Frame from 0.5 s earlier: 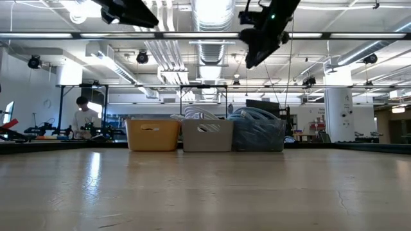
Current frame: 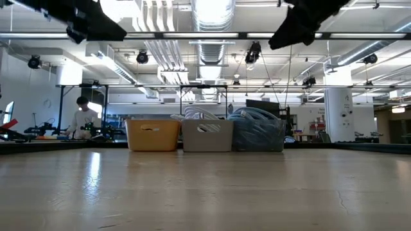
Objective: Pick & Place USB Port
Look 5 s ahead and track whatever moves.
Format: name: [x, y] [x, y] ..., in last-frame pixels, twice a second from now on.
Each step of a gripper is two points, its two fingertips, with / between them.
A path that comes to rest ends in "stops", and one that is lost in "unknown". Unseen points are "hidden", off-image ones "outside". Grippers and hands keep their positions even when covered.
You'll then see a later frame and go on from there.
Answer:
robot's left gripper: [123, 37]/[126, 33] [112, 41]/[115, 35] [104, 48]/[106, 43] [104, 51]/[105, 46] [106, 56]/[106, 51] [107, 62]/[107, 58] stops
robot's right gripper: [269, 46]/[271, 49] [294, 30]/[292, 35] [316, 28]/[314, 31] [330, 21]/[327, 25] [329, 33]/[326, 35] [324, 48]/[322, 51] [323, 59]/[321, 61] stops

